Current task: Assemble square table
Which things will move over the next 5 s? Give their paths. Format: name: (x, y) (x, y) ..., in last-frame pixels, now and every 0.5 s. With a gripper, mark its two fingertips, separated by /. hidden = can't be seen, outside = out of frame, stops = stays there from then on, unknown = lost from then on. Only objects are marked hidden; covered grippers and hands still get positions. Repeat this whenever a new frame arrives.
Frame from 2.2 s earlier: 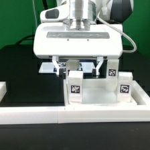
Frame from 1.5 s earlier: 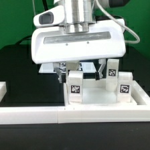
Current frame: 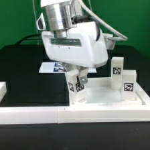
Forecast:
white square tabletop: (102, 93) (107, 95) stops
white tagged table leg: (77, 86) (85, 87) (85, 87) (85, 87) stops
white tagged table leg: (129, 86) (134, 88) stops
white tagged table leg: (117, 73) (121, 75) stops
white tagged table leg: (77, 74) (81, 75) stops
gripper: (73, 81)/(81, 82) (86, 80)/(88, 84) (88, 80)/(93, 86) (80, 82)/(100, 85) (73, 82)/(98, 83) (80, 82)/(91, 83) (87, 80)/(90, 84) (87, 81)/(92, 87) (76, 84)/(99, 87) (76, 85)/(99, 86) (81, 84)/(91, 86)

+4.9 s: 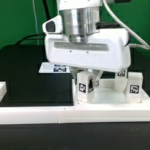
gripper: (81, 85)/(92, 86) (86, 84)/(89, 88) (86, 84)/(93, 88) (78, 85)/(100, 87) (73, 85)/(98, 84) (79, 85)/(91, 85) (86, 83)/(89, 86) (87, 83)/(89, 87) (79, 85)/(97, 90) (71, 87)/(100, 87) (79, 87)/(91, 87)

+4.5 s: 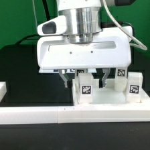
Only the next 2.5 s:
white tagged table leg: (86, 89) (86, 88) (86, 88) (83, 89) stops
white tagged table leg: (121, 75) (121, 75) (121, 75) (121, 74) (121, 72) (119, 75)
gripper: (71, 87)/(100, 87) (79, 87)/(91, 87) (83, 84)/(88, 87) (84, 84)/(84, 88) (85, 84)/(80, 89) (88, 82)/(78, 91)

